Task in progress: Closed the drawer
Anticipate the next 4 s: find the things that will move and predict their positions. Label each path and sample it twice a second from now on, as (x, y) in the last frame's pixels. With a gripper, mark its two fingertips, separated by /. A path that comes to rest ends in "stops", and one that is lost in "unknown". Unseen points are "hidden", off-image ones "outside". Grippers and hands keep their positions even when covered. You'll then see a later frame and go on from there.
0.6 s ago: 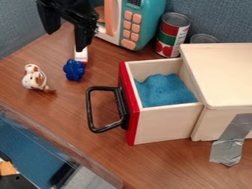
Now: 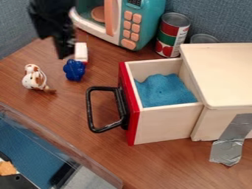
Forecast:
wooden drawer with red front and black handle: (154, 101) (154, 101) (154, 101) (154, 101) (159, 100) (174, 99) (196, 96) (216, 95) (220, 95)
black robot gripper: (43, 37)/(63, 58) (47, 68)/(58, 88) (50, 99)/(54, 118) (61, 104)/(66, 125) (75, 96)/(81, 116) (90, 92)/(97, 112) (110, 87)/(119, 105) (129, 76)/(139, 93) (129, 72)/(141, 89)

